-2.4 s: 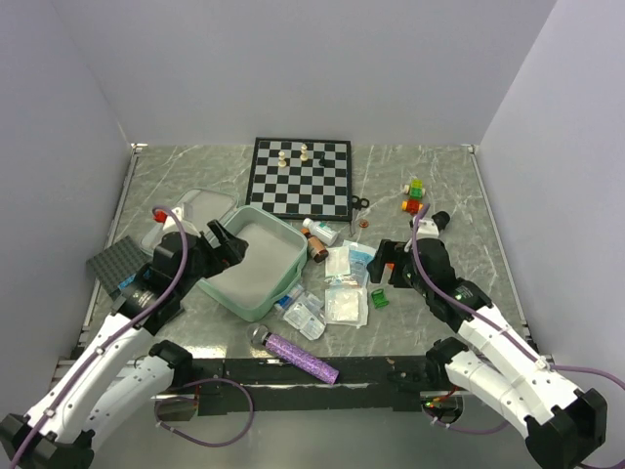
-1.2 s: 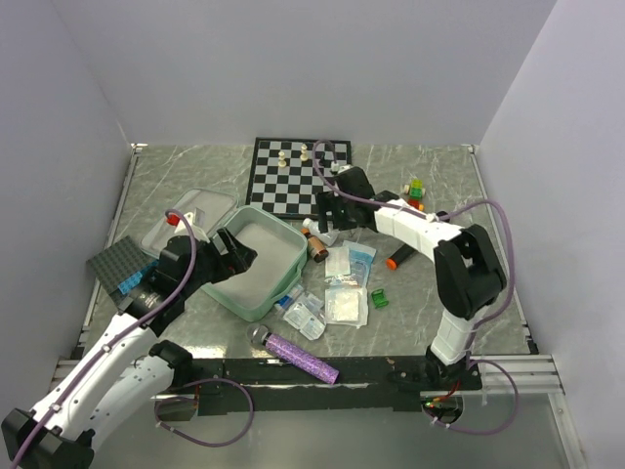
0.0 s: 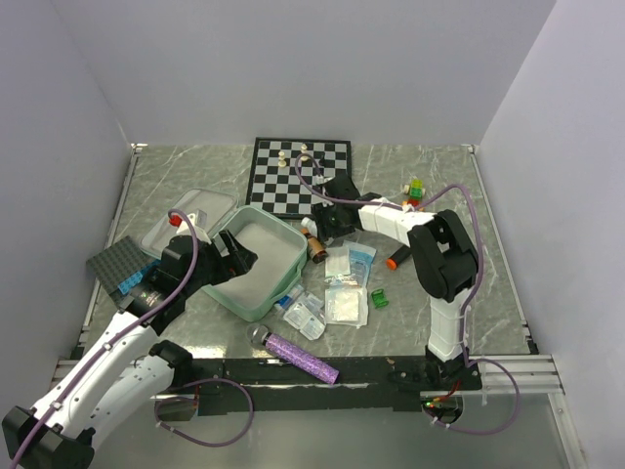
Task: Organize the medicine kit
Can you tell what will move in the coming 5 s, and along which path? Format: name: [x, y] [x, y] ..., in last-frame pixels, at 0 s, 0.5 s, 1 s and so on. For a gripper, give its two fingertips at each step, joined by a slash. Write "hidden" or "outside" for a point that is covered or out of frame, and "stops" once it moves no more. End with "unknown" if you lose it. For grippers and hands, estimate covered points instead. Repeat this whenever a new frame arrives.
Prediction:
white bottle with green label: [319, 231] [328, 236] [330, 237] [336, 236] [320, 231] [272, 229] [265, 239] hidden hidden hidden [262, 242]
robot's left gripper: [228, 264]/[255, 255] [228, 264]/[255, 255] [229, 265]/[256, 256] [229, 265]/[256, 256] [228, 264]/[255, 255] [217, 264]/[244, 253] stops
robot's right gripper: [320, 239]/[334, 235] [330, 251]/[344, 246] [327, 249]/[346, 242] [333, 246]/[348, 241] [311, 228]/[326, 220] [261, 229]/[275, 219] [256, 237]/[270, 229] [266, 258]/[285, 247] [270, 258]/[283, 249] [262, 249]/[273, 240] [246, 241]/[265, 223]

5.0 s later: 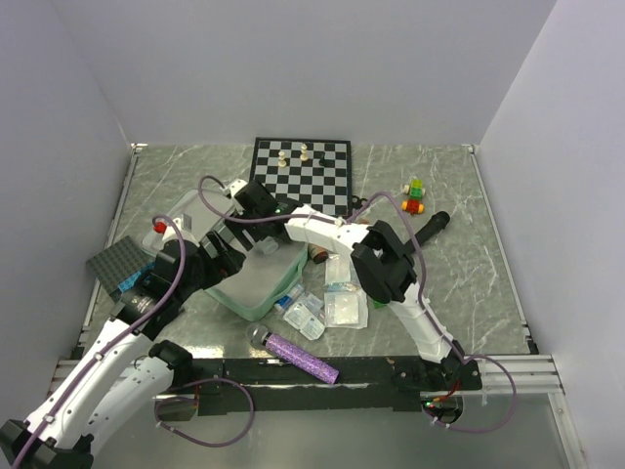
white bottle with green label: [262, 242] hidden [265, 234] [264, 233] hidden hidden hidden [260, 230] stops
brown bottle with orange cap: [314, 246] [314, 246] [314, 246] [314, 246] [314, 246] [314, 246] [314, 246] [314, 246] [317, 244] hidden [326, 237]
robot's right gripper: [246, 241]/[265, 223] [264, 249]/[283, 234] [267, 252]/[277, 244] [270, 240]/[283, 231] [255, 232]/[266, 225] [251, 257]/[256, 253] [253, 248]/[265, 242] [279, 221]/[304, 212] [319, 257]/[343, 252] [313, 254]/[334, 250] [319, 252]/[333, 249]

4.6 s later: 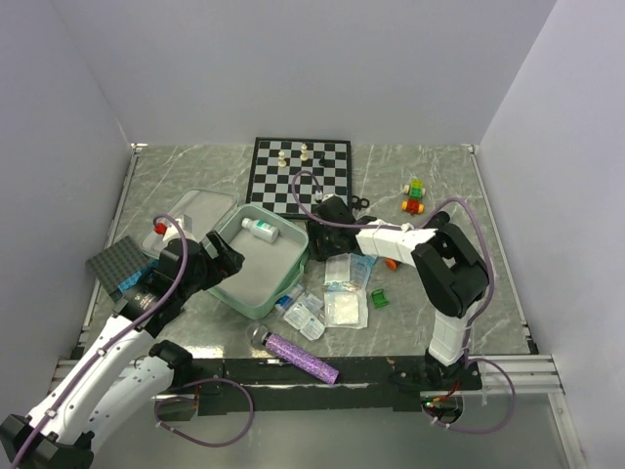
brown bottle with orange cap: hidden [326, 237] [272, 229] [258, 251] hidden [253, 247] [253, 247] [250, 245] [247, 243] stops
robot's right gripper: [313, 253]/[332, 249] [321, 247]/[336, 243] [266, 241]/[279, 232] [261, 264]/[272, 254] [251, 257]/[270, 242] [267, 251]/[281, 241] [270, 265]/[275, 262] [264, 253]/[271, 250] [264, 254]/[272, 251] [242, 254]/[249, 250] [243, 253]/[251, 249]

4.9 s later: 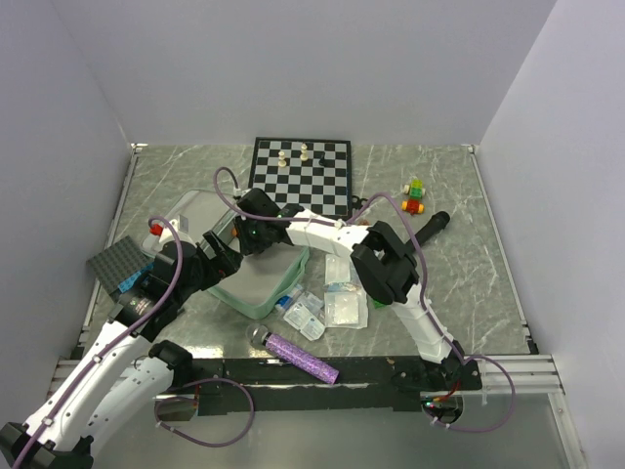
small white roll with blue label: [289, 298] [289, 298] [289, 298] [289, 298] [289, 299] [288, 299] hidden hidden [296, 305] [282, 287] [252, 269]
large square gauze packet: [346, 308] [346, 308] [346, 308] [347, 308] [353, 312] [364, 319] stops
clear bag of white sachets: [305, 319] [305, 319] [305, 319] [305, 319] [308, 320] [318, 324] [318, 324] [321, 326] stops
small green box: [379, 298] [379, 298] [379, 298] hidden hidden hidden hidden hidden hidden hidden [391, 303]
robot's left gripper: [212, 269]/[240, 255] [212, 269]/[239, 254] [216, 267]/[243, 253] [226, 268]/[250, 254] [224, 270]/[249, 255] [224, 270]/[249, 256] [224, 272]/[249, 257] [224, 272]/[249, 258] [224, 272]/[249, 258] [229, 266]/[253, 252] [208, 270]/[232, 254]
robot's right gripper: [243, 252]/[251, 249] [241, 244]/[265, 235] [318, 273]/[344, 265] [296, 310]/[321, 294] [296, 310]/[319, 295] [296, 306]/[321, 291] [275, 305]/[294, 293] [281, 308]/[294, 300] [301, 303]/[304, 301] [292, 290]/[294, 287] [252, 277]/[253, 273]

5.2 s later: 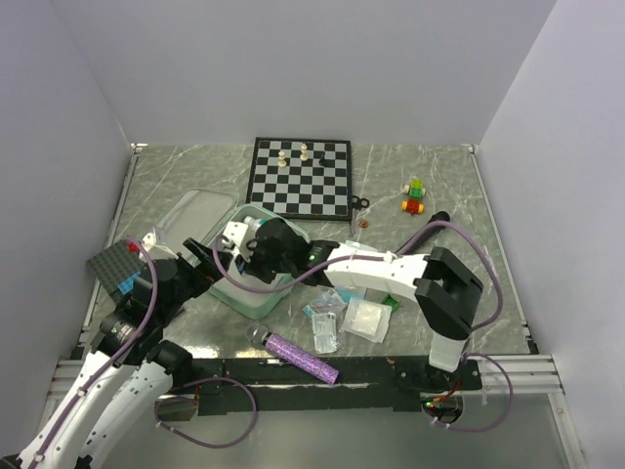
robot's right gripper: [246, 271]/[248, 267] [243, 277]/[249, 263] [242, 276]/[255, 258] [228, 275]/[247, 264] [237, 275]/[246, 271] [249, 265]/[253, 261] [236, 256]/[248, 238] [250, 260]/[258, 252] [248, 280]/[249, 279] [247, 263]/[248, 263] [240, 261]/[251, 255]

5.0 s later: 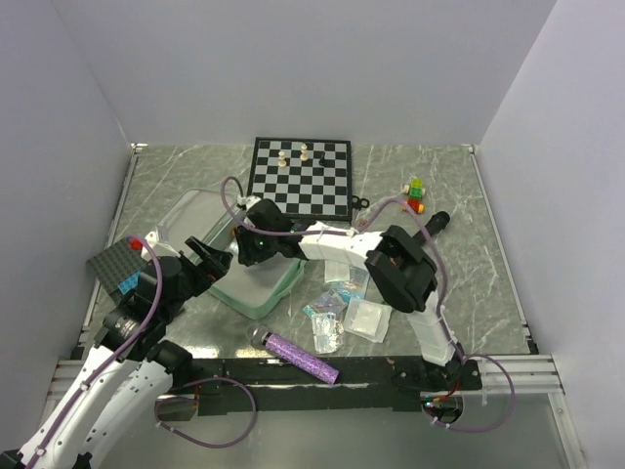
blue and clear plastic pouch: [355, 272] [355, 272] [355, 272] [355, 272] [355, 272] [355, 272] [355, 272] [355, 271] [350, 261] [322, 244] [279, 251]
small white dressing packet: [337, 268] [337, 268] [337, 268] [337, 268] [337, 268] [337, 268] [337, 267] [335, 266] [328, 264] [319, 267] [320, 268]
robot's left gripper: [205, 271]/[229, 254] [205, 271]/[230, 254] [205, 271]/[230, 254] [205, 271]/[230, 254] [205, 271]/[230, 254] [207, 271]/[231, 253] [219, 275]/[243, 258] [218, 273]/[241, 257] [217, 273]/[241, 256] [217, 267]/[241, 250] [212, 267]/[235, 250]
robot's right gripper: [240, 261]/[251, 255] [258, 243]/[262, 241] [258, 277]/[261, 275] [249, 262]/[252, 261] [252, 265]/[267, 257] [308, 269]/[329, 261] [356, 267]/[375, 269] [356, 268]/[363, 269] [364, 252]/[365, 252] [324, 243]/[324, 243] [284, 247]/[285, 247]

